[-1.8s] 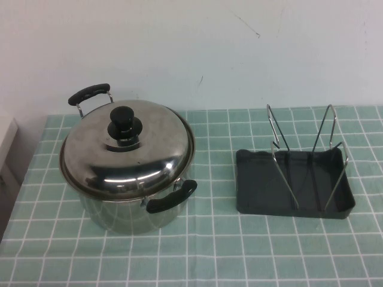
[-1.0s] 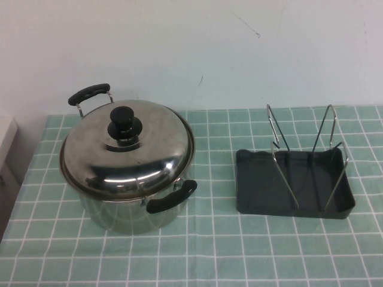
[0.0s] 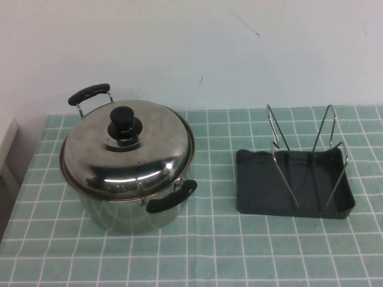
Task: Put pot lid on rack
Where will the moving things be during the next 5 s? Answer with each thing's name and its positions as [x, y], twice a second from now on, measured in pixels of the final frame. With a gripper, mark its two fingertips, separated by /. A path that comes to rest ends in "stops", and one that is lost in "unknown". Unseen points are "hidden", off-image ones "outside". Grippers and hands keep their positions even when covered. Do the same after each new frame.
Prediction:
steel pot lid with black knob: [126, 149] [126, 149] [126, 149] [126, 149] [126, 149] [125, 148] [143, 106] [234, 105] [314, 110] [351, 126] [373, 100]
robot's left gripper: outside outside outside [60, 79]/[72, 80] [124, 105]/[164, 109] [150, 114]/[169, 119] [154, 66]/[172, 69] [248, 43]/[264, 46] [342, 44]/[364, 53] [376, 72]/outside outside

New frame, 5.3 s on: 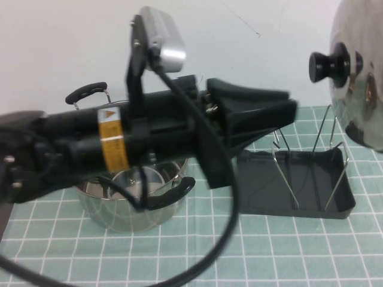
steel pot lid with black knob: [366, 68] [312, 86] [297, 108] [300, 120] [304, 131] [306, 136] stops
robot's left gripper: [325, 128]/[329, 134] [284, 184]/[284, 184] [281, 184]/[281, 184] [279, 186]/[279, 186] [243, 140]/[243, 140] [154, 68]/[155, 68] [61, 122]/[61, 122] [57, 137]/[58, 137] [82, 191]/[82, 191] [80, 227]/[80, 227] [62, 239]/[62, 239]
robot's right gripper: outside [302, 61]/[303, 61] [286, 97]/[287, 97] [284, 104]/[299, 104] [339, 75]/[344, 76] outside outside outside outside outside outside

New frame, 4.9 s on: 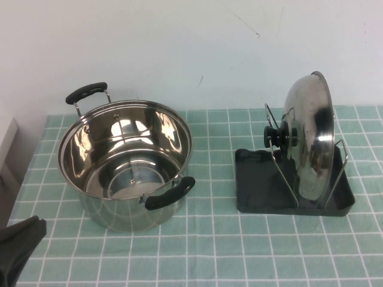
robot's left gripper: [62, 239]/[62, 239] [63, 241]/[63, 241] outside outside outside outside outside outside outside outside outside

